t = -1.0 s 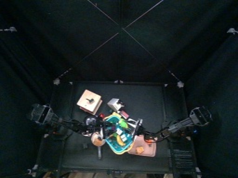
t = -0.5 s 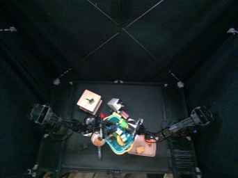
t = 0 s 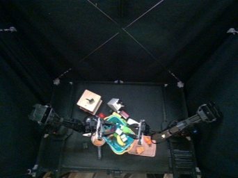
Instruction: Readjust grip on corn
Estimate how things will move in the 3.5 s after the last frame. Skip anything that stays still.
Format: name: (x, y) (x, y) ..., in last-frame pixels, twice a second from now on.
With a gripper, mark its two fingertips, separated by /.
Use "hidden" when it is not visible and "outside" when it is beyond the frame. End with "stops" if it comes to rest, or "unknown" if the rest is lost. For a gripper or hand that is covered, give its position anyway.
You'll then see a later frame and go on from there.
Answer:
green toy corn: (126, 129) (127, 130) (126, 134) stops
robot's left gripper: (113, 124)/(112, 133) (115, 123)/(114, 134) (118, 128)/(116, 138) (120, 129)/(118, 139) (121, 129)/(120, 139) (122, 129)/(121, 140) stops
robot's right gripper: (128, 136)/(128, 128) (129, 136)/(129, 128) (129, 141)/(128, 132) stops

